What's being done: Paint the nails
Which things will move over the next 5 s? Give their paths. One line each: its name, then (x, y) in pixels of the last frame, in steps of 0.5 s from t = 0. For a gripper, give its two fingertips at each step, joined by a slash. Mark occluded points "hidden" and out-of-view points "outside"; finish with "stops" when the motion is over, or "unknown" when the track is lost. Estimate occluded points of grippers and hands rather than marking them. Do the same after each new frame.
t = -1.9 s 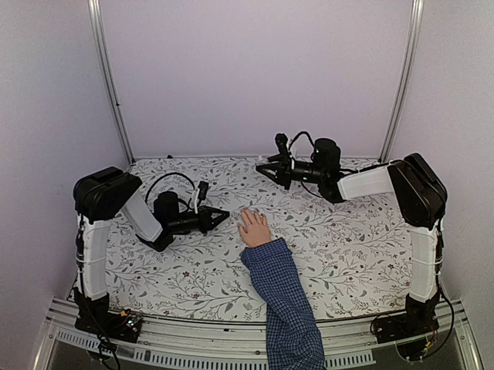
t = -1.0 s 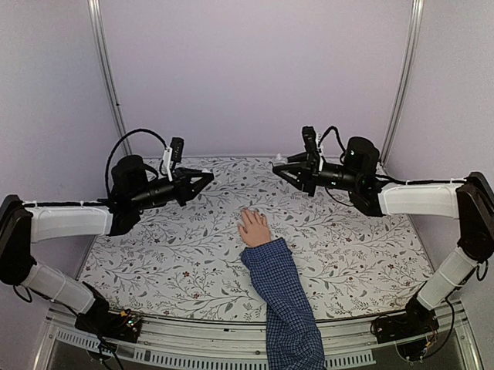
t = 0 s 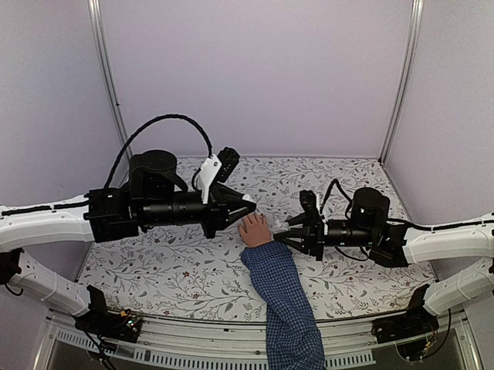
white brush cap: (248, 201) (259, 208) (266, 211) stops
robot's left gripper: (251, 202)/(254, 206) (265, 208)/(268, 212) (272, 215)/(275, 220) (272, 213)/(274, 217) (271, 211)/(274, 216) (271, 212)/(274, 216) stops

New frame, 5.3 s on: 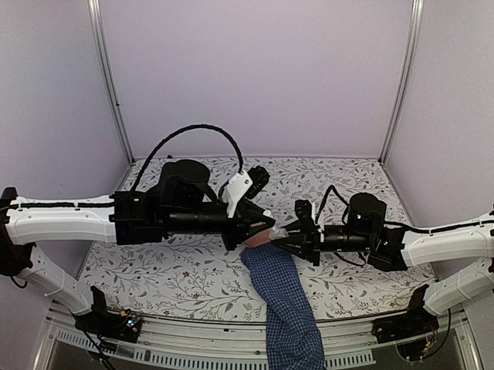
clear nail polish bottle: (279, 234) (279, 234) (279, 234) (281, 234) (282, 236) (283, 234) (281, 231) (282, 217) (280, 213) (279, 214) (278, 221)
white brush cap: (269, 217) (269, 219) (271, 220) (274, 223) (277, 226) (277, 224) (277, 221) (279, 205) (278, 201) (277, 202) (276, 209)
robot's left gripper: (271, 218)/(273, 223) (271, 219)/(274, 224) (272, 221)/(275, 226) (276, 224)/(278, 229) (278, 228)/(280, 233) (276, 226)/(281, 236) (260, 222)/(268, 238) (263, 196)/(274, 208) (275, 188)/(285, 195) (279, 193)/(283, 196) (277, 202)/(280, 206)
robot's right gripper: (272, 242)/(273, 235) (272, 242)/(273, 234) (272, 242)/(273, 234) (273, 240)/(274, 232) (276, 244)/(277, 236) (275, 242)/(276, 235) (275, 238)/(276, 231) (275, 223)/(278, 217) (274, 219)/(277, 213) (273, 219)/(276, 213) (271, 228)/(272, 221)

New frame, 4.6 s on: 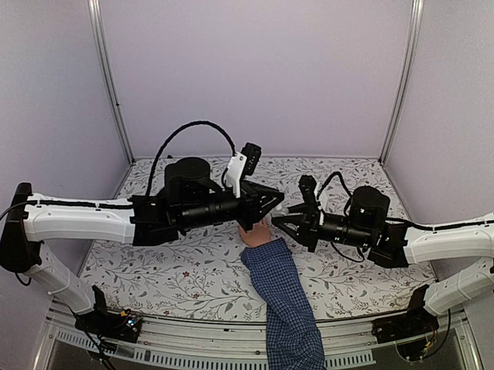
clear nail polish bottle: (279, 214) (278, 222) (279, 233) (277, 229) (269, 210) (270, 195) (274, 184) (272, 182) (271, 184) (268, 180) (266, 182)
white brush cap: (277, 203) (276, 210) (276, 220) (273, 216) (265, 195) (268, 180) (272, 169) (270, 169) (268, 171) (266, 167) (263, 168)
robot's left gripper: (279, 194)/(283, 197) (278, 202)/(280, 206) (280, 212)/(280, 217) (275, 212)/(273, 221) (240, 171)/(243, 185) (252, 172)/(260, 182) (267, 163)/(275, 169) (262, 161)/(271, 165) (269, 165)/(274, 168) (268, 163)/(270, 164) (265, 162)/(267, 164)
robot's right gripper: (273, 219)/(276, 214) (270, 229)/(271, 222) (274, 243)/(271, 234) (273, 246)/(269, 238) (262, 219)/(261, 212) (264, 195)/(267, 189) (267, 189)/(271, 184) (266, 188)/(270, 182) (265, 191)/(268, 185) (263, 187)/(267, 182) (259, 188)/(262, 182)

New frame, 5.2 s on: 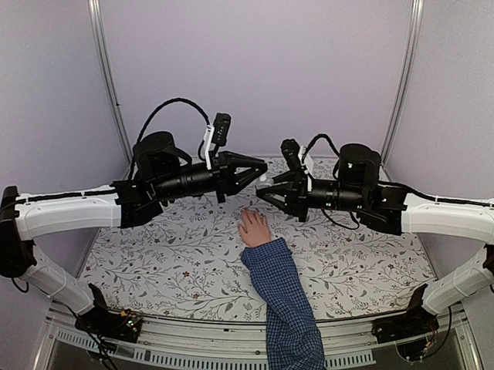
clear nail polish bottle: (264, 186) (262, 200) (262, 202) (262, 188) (265, 165) (267, 164) (266, 166) (264, 171) (263, 187) (262, 199) (262, 195)
white brush cap: (262, 172) (259, 186) (259, 189) (258, 174) (262, 152) (263, 152) (263, 154) (260, 159) (259, 175) (258, 187) (257, 182)
robot's left gripper: (265, 166)/(266, 169) (263, 180)/(262, 185) (264, 181)/(262, 187) (246, 154)/(246, 172) (247, 149)/(255, 157) (261, 140)/(268, 143) (269, 145)/(272, 146) (268, 150)/(270, 152) (269, 165)/(269, 169) (269, 184)/(266, 190) (261, 168)/(256, 181)
robot's right gripper: (257, 193)/(260, 187) (257, 210)/(256, 203) (259, 215)/(256, 208) (253, 198)/(252, 191) (259, 169)/(263, 164) (260, 171)/(264, 166) (259, 172)/(264, 167) (257, 178)/(261, 172) (256, 195)/(257, 187) (257, 216)/(254, 207) (255, 207)/(253, 198)

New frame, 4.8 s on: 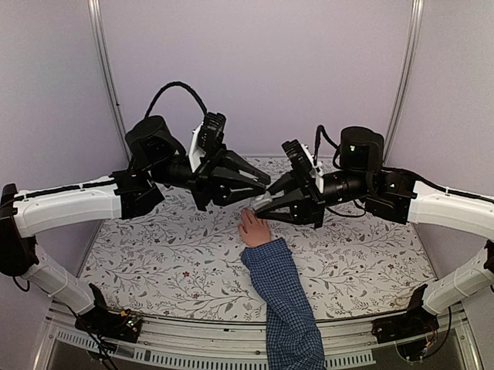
clear nail polish bottle: (262, 203) (260, 179) (264, 165) (264, 167) (262, 170) (260, 183) (260, 201) (259, 199) (258, 181) (261, 166) (267, 160)
white brush cap: (258, 190) (255, 166) (259, 153) (259, 156) (257, 159) (255, 171) (255, 188) (254, 187) (253, 168) (256, 153) (262, 147)
robot's left gripper: (268, 179)/(264, 187) (240, 140)/(240, 155) (245, 144)/(252, 149) (259, 148)/(263, 150) (260, 151)/(262, 153) (262, 161)/(262, 165) (263, 182)/(260, 187) (263, 184)/(258, 191) (239, 161)/(234, 180) (243, 150)/(250, 158) (257, 145)/(265, 149)
robot's right gripper: (257, 214)/(254, 205) (253, 187)/(254, 179) (257, 171)/(261, 165) (256, 175)/(261, 169) (254, 178)/(258, 172) (252, 191)/(253, 184) (254, 214)/(251, 206) (254, 219)/(250, 211) (247, 195)/(247, 187) (256, 168)/(260, 162) (259, 167)/(265, 161)

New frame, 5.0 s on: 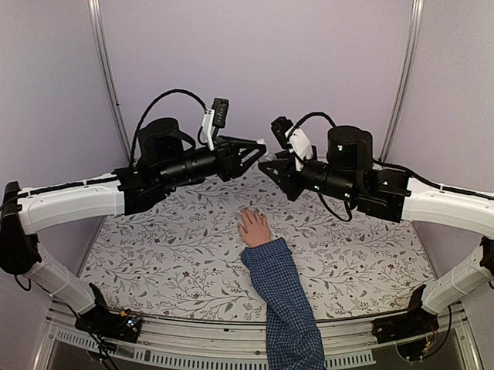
clear nail polish bottle: (267, 160) (266, 162) (263, 166) (260, 181) (261, 198) (261, 199) (262, 183) (268, 159) (267, 162) (267, 165) (266, 168)
white brush cap: (262, 147) (261, 150) (259, 153) (256, 167) (256, 182) (257, 182) (258, 168) (264, 146) (263, 150) (262, 154) (261, 157)
robot's left gripper: (256, 145)/(264, 148) (263, 146)/(266, 147) (264, 150)/(265, 153) (263, 161)/(261, 166) (264, 179)/(259, 185) (264, 175)/(258, 184) (248, 144)/(246, 160) (247, 139)/(256, 146) (260, 140)/(269, 143) (266, 144)/(269, 145) (268, 145)/(270, 147)
robot's right gripper: (260, 166)/(265, 160) (258, 168)/(264, 163) (255, 174)/(259, 168) (252, 190)/(252, 183) (256, 213)/(251, 206) (255, 211)/(250, 204) (253, 192)/(252, 185) (260, 165)/(264, 159) (258, 171)/(263, 165) (259, 170)/(264, 165) (257, 175)/(260, 168)

